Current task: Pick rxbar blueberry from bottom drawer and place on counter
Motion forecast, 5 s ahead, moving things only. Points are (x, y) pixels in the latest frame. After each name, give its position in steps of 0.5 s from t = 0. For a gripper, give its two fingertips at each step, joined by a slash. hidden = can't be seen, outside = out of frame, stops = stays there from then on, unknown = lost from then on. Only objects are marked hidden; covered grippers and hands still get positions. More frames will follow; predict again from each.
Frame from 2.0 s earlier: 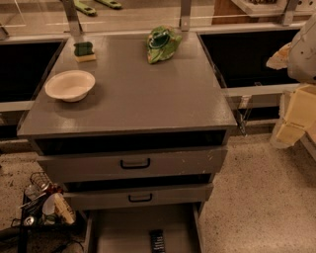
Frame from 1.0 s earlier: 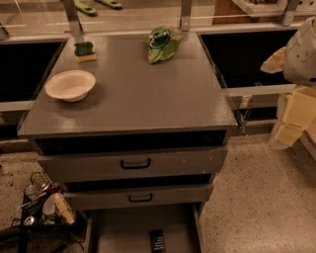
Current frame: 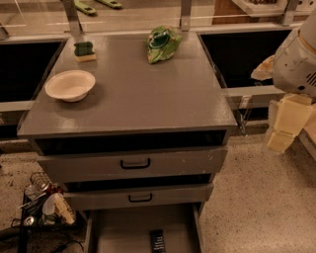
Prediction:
robot gripper: (252, 76)/(273, 151) (243, 96)/(266, 174) (237, 124)/(262, 196) (236, 129)/(262, 200) (232, 133)/(261, 208) (227, 136)/(259, 217) (225, 139)/(258, 222) (219, 160)/(250, 241) (216, 171)/(245, 251) (214, 175)/(242, 251) (212, 180)/(240, 251)

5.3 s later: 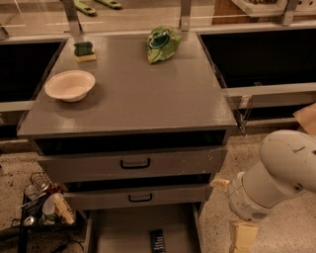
robot gripper: (210, 184)/(238, 251) (200, 183)/(221, 250) (196, 182)/(212, 248) (194, 182)/(208, 249) (198, 185)/(203, 251) (197, 186)/(203, 251) (191, 187)/(198, 251) (184, 189)/(191, 251) (178, 193)/(187, 251) (174, 197)/(184, 251) (170, 202)/(181, 251)

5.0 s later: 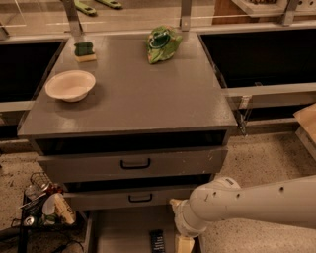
robot gripper: (170, 202)/(181, 251) (168, 205)/(178, 251) (165, 212)/(175, 251) (163, 218)/(173, 251) (167, 213)/(173, 251) (171, 207)/(173, 251) (171, 206)/(172, 251) (169, 208)/(171, 251) (168, 210)/(169, 251) (168, 210)/(168, 251) (173, 204)/(170, 251)

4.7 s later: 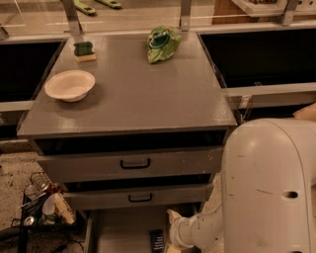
robot gripper: (167, 210)/(167, 251) (174, 203)/(171, 251) (177, 201)/(172, 251) (173, 203)/(169, 251) (168, 205)/(165, 251) (169, 210)/(166, 251) (169, 214)/(166, 251) (168, 220)/(166, 251) (166, 221)/(162, 251) (165, 222)/(162, 251) (163, 225)/(159, 251)

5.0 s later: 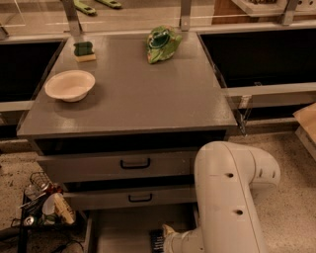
robot gripper: (163, 225)/(159, 251) (163, 225)/(159, 251) (162, 224)/(157, 251) (161, 225)/(157, 251) (160, 227)/(156, 251) (160, 228)/(155, 251) (159, 228)/(153, 251) (159, 227)/(153, 251) (156, 229)/(151, 251) (157, 229)/(151, 251) (159, 229)/(152, 251)

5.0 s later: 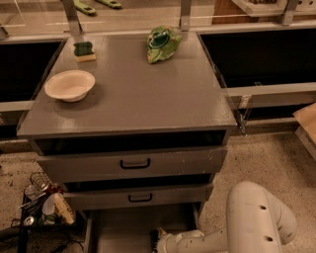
dark blue rxbar snack bar: (157, 242) (157, 242) (157, 242) (157, 242) (157, 244) (157, 244) (157, 244) (156, 246) stops
robot gripper: (159, 229)/(152, 251) (159, 228)/(151, 251) (159, 227)/(150, 251) (158, 228)/(150, 251) (157, 231)/(151, 251) (158, 231)/(151, 251) (159, 230)/(152, 251) (157, 232)/(150, 251) (157, 232)/(149, 251) (155, 234)/(146, 251) (153, 235)/(146, 248)

